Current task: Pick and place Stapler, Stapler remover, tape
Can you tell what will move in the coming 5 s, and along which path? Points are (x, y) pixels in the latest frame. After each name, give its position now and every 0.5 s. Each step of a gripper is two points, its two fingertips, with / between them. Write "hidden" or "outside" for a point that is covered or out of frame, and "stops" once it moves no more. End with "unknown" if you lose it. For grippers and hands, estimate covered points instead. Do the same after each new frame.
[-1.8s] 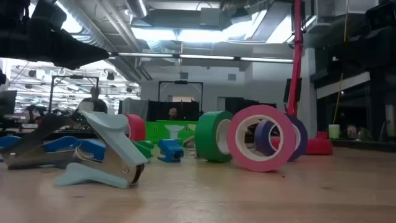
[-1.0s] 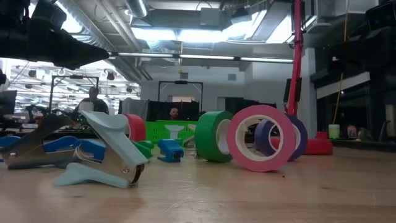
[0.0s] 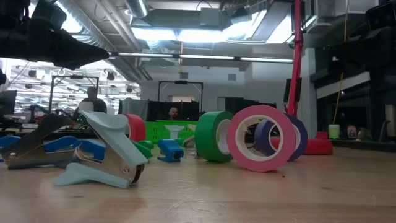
robot's right gripper: (333, 49)/(330, 49) (332, 49)/(330, 49) (333, 49)/(330, 49) (332, 49)/(330, 49) (333, 49)/(330, 49) (333, 49)/(330, 49) (333, 48)/(330, 49) (332, 46)/(330, 47) (332, 48)/(330, 50) (333, 16)/(322, 25) (313, 30)/(304, 41)

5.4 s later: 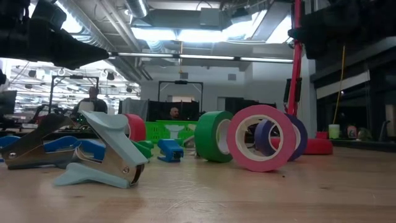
purple tape roll: (281, 138) (281, 138) (281, 138) (281, 139) (279, 145) (278, 151) (271, 126) (265, 101) (259, 77) (212, 68) (202, 84)
robot's right gripper: (297, 22)/(287, 33) (282, 47)/(270, 57) (258, 65)/(248, 72) (278, 100)/(267, 102) (284, 115)/(272, 116) (288, 120)/(276, 121) (297, 155)/(282, 149) (282, 155)/(278, 154) (255, 77)/(253, 78) (202, 68)/(202, 68) (191, 82)/(193, 82)

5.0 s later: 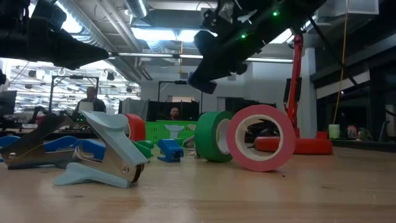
purple tape roll: (202, 84) (191, 95) (197, 103) (196, 111) hidden hidden hidden hidden hidden hidden hidden
robot's right gripper: (191, 82)/(193, 82) (181, 97)/(183, 97) (186, 105)/(189, 104) (186, 106)/(191, 105) (194, 112)/(199, 110) (187, 107)/(191, 107) (218, 92)/(220, 92) (229, 89)/(231, 90) (237, 92)/(243, 93) (243, 112)/(248, 112) (241, 116)/(247, 116)

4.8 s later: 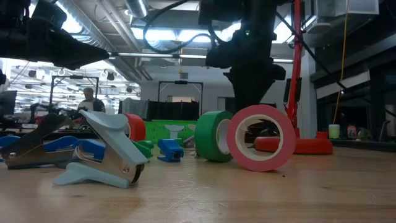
robot's right gripper: (241, 116)/(247, 116) (237, 116)/(244, 116) (227, 114)/(234, 115) (227, 114)/(233, 115) (221, 112)/(227, 113) (198, 103)/(205, 106) (209, 108)/(218, 111) (209, 83)/(219, 87) (218, 82)/(237, 86) (212, 106)/(249, 106) (212, 119)/(247, 118)

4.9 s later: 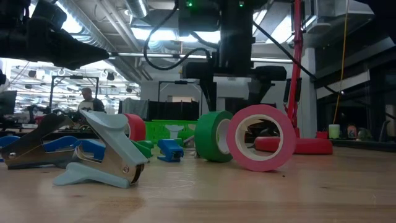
orange tape roll: hidden hidden hidden hidden (223, 102) (214, 104) (206, 112) (208, 120) hidden hidden hidden
robot's right gripper: (213, 119)/(248, 118) (215, 123)/(249, 121) (215, 133)/(247, 133) (220, 133)/(231, 133) (224, 115)/(235, 115) (205, 91)/(214, 93) (200, 114)/(208, 116) (203, 116)/(213, 118) (200, 105)/(219, 108) (199, 85)/(234, 88) (235, 76)/(281, 76)

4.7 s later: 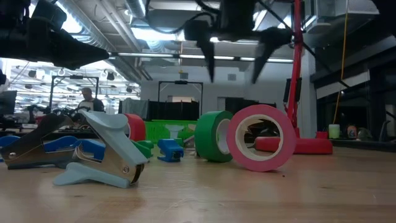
robot's right gripper: (214, 83)/(255, 84) (250, 83)/(287, 82) (271, 96)/(289, 95) (292, 113)/(307, 114) (298, 144)/(312, 146) (294, 155)/(307, 157) (290, 151)/(302, 152) (284, 150)/(295, 151) (258, 137)/(269, 140) (245, 104)/(253, 108) (239, 82)/(245, 88)

